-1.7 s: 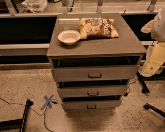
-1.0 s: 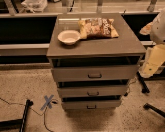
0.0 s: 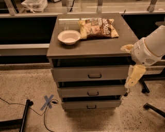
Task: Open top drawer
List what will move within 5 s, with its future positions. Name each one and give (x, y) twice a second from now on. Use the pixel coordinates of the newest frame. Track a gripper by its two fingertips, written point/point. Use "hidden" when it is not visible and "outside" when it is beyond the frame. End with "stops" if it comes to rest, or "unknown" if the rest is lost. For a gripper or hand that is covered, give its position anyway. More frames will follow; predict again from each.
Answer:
gray drawer with black handle: (95, 69) (95, 69) (95, 69) (95, 69) (95, 69) (95, 69) (95, 69) (95, 69) (95, 69) (95, 70) (96, 72)
robot gripper with yellow fingers: (121, 49)/(127, 87) (121, 55)/(122, 89) (122, 57)/(119, 89) (123, 57)/(118, 89) (121, 59)/(117, 90) (118, 60)/(117, 91) (117, 60)/(119, 89) (116, 59)/(120, 87) (114, 59)/(117, 84) (114, 64)/(115, 82) (116, 70)/(119, 87)

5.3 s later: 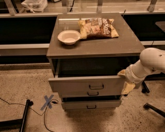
gray drawer with black handle: (96, 75) (97, 76) (97, 77) (97, 77) (97, 77) (97, 77) (98, 80) (98, 81) stops
robot gripper with yellow fingers: (118, 74)/(123, 94) (123, 71)/(130, 98) (129, 68)/(136, 102) (121, 67)/(128, 98) (113, 71)/(120, 98) (111, 78)/(116, 96) (112, 85)/(115, 93) (113, 88)/(117, 96) (112, 84)/(119, 99) (110, 78)/(123, 102) (107, 71)/(122, 100)

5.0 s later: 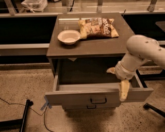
robot gripper with yellow fingers: (107, 71)/(122, 100) (106, 69)/(116, 86) (110, 71)/(115, 78) (113, 73)/(115, 75) (111, 73)/(112, 76) (110, 77)/(112, 79) (111, 82)/(113, 85) (110, 88)/(112, 90) (108, 91)/(110, 93) (108, 90)/(110, 92) (108, 83)/(110, 86)

